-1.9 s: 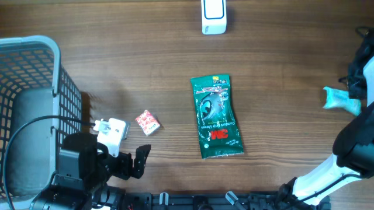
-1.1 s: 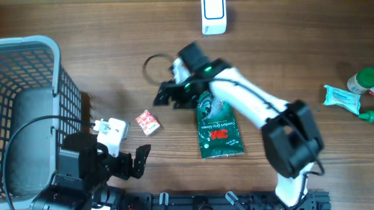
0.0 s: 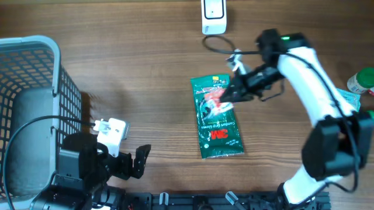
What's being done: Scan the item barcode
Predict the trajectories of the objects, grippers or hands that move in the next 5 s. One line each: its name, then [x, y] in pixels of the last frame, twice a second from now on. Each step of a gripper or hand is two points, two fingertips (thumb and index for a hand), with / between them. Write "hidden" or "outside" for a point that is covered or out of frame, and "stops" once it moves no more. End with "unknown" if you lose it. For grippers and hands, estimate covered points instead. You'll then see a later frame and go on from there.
small red and white packet: [217, 103] [227, 106] [235, 61] [239, 34] hidden hidden hidden hidden hidden hidden hidden
green 3M gloves bag: [216, 116] [216, 116] [216, 116] [216, 116] [216, 116] [216, 116] [216, 116] [216, 116] [211, 113] [204, 109] [201, 106]
robot's right gripper: [220, 101]/[221, 102] [231, 104]/[232, 104] [224, 82]/[224, 82] [233, 16]/[234, 15] [224, 0]/outside outside outside [259, 36]/[283, 49] [192, 115]/[216, 108] [196, 100]/[197, 100] [193, 96]/[193, 96]

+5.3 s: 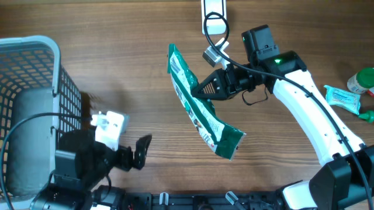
green 3M gloves bag: [202, 104] [199, 98] [201, 97] [198, 97] [185, 98] [177, 96] [177, 88] [178, 81] [184, 83] [204, 98] [221, 124]
robot's left gripper: [119, 126]/[150, 137] [158, 120]/[174, 139] [160, 80]/[166, 98] [164, 81]/[164, 100] [163, 79]/[163, 102] [162, 91]/[162, 91] [162, 91]/[162, 91] [162, 89]/[162, 89] [162, 88]/[162, 90] [165, 104]/[182, 108] [130, 135]/[160, 127]
robot's right gripper: [193, 95]/[193, 95] [192, 92]/[192, 92] [195, 89]/[195, 89] [182, 98]/[182, 98] [175, 97]/[175, 97] [177, 92]/[176, 90] [199, 80]/[216, 78] [217, 77]/[221, 65] [181, 98]/[182, 95] [219, 109]/[219, 109] [236, 151]/[236, 150]

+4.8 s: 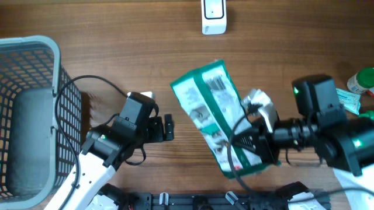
green 3M gloves bag: [219, 118] [233, 100] [249, 50] [247, 28] [243, 19] [244, 12] [286, 20] [373, 26] hidden [367, 56] [367, 56]
white jar with green lid: [362, 80] [362, 80] [362, 80] [362, 80] [362, 80] [362, 80] [362, 80] hidden hidden [370, 103] [370, 103]
robot's left gripper: [145, 126]/[174, 124] [130, 133]/[159, 124] stops
robot's right gripper: [230, 139]/[230, 139] [236, 120]/[236, 119] [234, 68]/[235, 68] [246, 23]/[246, 23] [245, 23]/[246, 23] [249, 12]/[250, 12] [302, 16]/[302, 16] [367, 57]/outside outside [369, 34]/outside outside

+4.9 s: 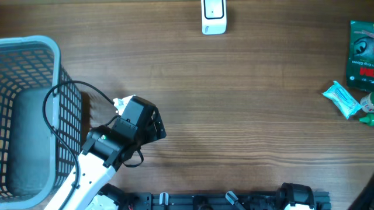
grey plastic basket: [30, 121] [30, 121] [30, 121] [30, 121] [30, 121] [30, 122] [26, 124] [23, 126] stops
robot's left gripper: [130, 133]/[159, 124] [130, 133]/[159, 124] [130, 133]/[159, 124] [130, 133]/[159, 124] [130, 133]/[159, 124] [126, 132]/[155, 122] [85, 145]/[108, 128] [46, 151]/[83, 138] [76, 108]/[110, 106] [86, 115]/[115, 108] [94, 112]/[125, 110]
robot's right gripper: outside [351, 142]/outside [277, 123]/[326, 106] [279, 105]/[307, 105] stops

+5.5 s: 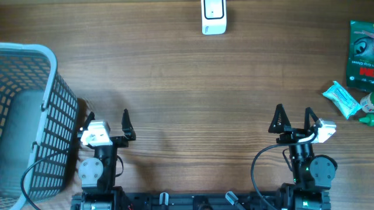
red sauce bottle with green cap: [372, 120] [372, 120] [372, 120] [372, 120] [372, 120] [372, 120] [372, 120] [372, 120] [372, 138] [359, 170] [352, 167]
human hand: outside outside outside outside outside outside outside outside outside [356, 180]/[356, 160] [330, 116]/[337, 90]
robot's right gripper: [279, 105]/[306, 108] [268, 109]/[300, 105] stops

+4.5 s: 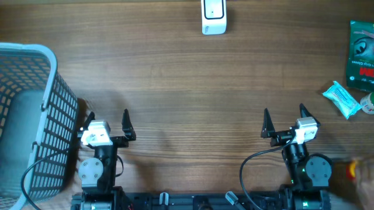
green 3M gloves bag: [367, 56] [367, 56] [367, 56] [366, 103] [366, 150] [365, 181] [362, 189] [359, 192] [355, 159] [352, 134] [352, 134]
teal wipes pack: [342, 100] [338, 100] [330, 116] stops
human hand: [356, 180]/[356, 160] [330, 116]/[337, 90] outside outside outside outside outside outside outside outside outside

